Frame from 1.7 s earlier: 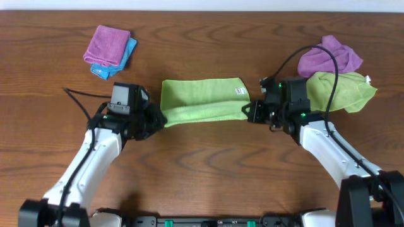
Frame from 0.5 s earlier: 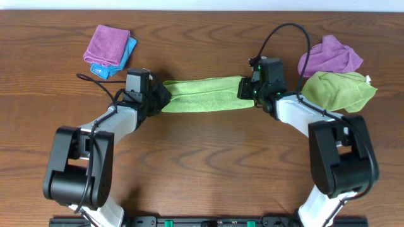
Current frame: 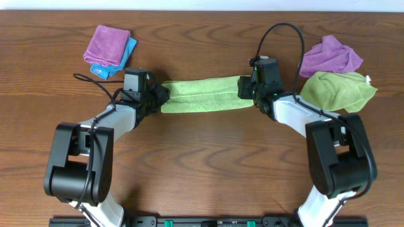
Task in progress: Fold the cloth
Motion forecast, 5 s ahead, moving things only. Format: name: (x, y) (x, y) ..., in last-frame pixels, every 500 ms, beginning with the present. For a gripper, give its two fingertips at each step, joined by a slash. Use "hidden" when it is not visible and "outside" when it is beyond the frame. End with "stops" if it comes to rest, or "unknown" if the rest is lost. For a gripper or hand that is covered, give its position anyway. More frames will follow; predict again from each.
green cloth: (207, 95) (207, 95) (207, 95) (207, 95) (206, 94) (205, 91) (195, 89) (187, 90) (182, 93) (179, 95) (180, 96)
robot's left gripper: (162, 96)/(169, 90) (162, 77)/(163, 77) (177, 89)/(177, 89) (172, 92)/(173, 91) (172, 94)/(172, 94) (172, 94)/(172, 94) (172, 94)/(172, 93) (172, 95)/(172, 94) (164, 85)/(164, 85) (142, 78)/(143, 78) (139, 86)/(144, 82)
robot's right gripper: (239, 82)/(253, 82) (242, 80)/(264, 82) (244, 84)/(266, 93) (239, 87)/(258, 97) (234, 85)/(245, 91) (233, 79)/(233, 79) (205, 73)/(205, 73) (186, 82)/(186, 82) (179, 87)/(179, 87) (165, 89)/(173, 87) (166, 92)/(187, 85)

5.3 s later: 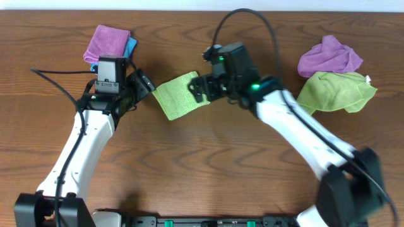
green cloth: (182, 95) (182, 95) (182, 95) (182, 95) (189, 89) (175, 68) (145, 46) (125, 39) (112, 38) (110, 41) (107, 41)
robot's left gripper: (131, 95)/(151, 80) (138, 108)/(157, 89) (150, 117)/(167, 97) (164, 125)/(179, 104) (179, 105)/(182, 101) (170, 77)/(170, 77) (114, 16)/(114, 15) (109, 22)/(109, 22) (108, 49)/(108, 48) (100, 66)/(110, 49) (79, 60)/(96, 37)
robot's right gripper: (191, 88)/(217, 79) (256, 105)/(288, 97) (277, 144)/(309, 142) (275, 151)/(305, 152) stops

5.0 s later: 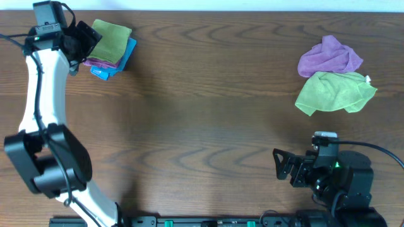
robot's left gripper: (79, 60)/(96, 37) (73, 73)/(99, 54) (66, 110)/(100, 95) (69, 122)/(104, 111) (93, 148)/(126, 144) (109, 157)/(139, 160) (111, 161)/(141, 164) (107, 160)/(138, 164) (102, 163)/(133, 162) stops
robot's right gripper: (275, 151)/(304, 153) (275, 151)/(304, 153) (275, 151)/(305, 153) (275, 151)/(304, 153) (274, 151)/(304, 153) (274, 151)/(304, 153) (274, 151)/(304, 153) (274, 151)/(304, 153) (274, 151)/(304, 153) (274, 151)/(304, 153) (280, 149)/(313, 145)

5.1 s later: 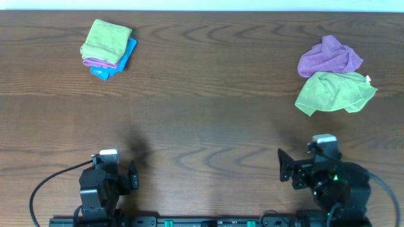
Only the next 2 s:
robot's right gripper: (279, 151)/(313, 146) (275, 160)/(307, 155) (275, 160)/(306, 158) stops

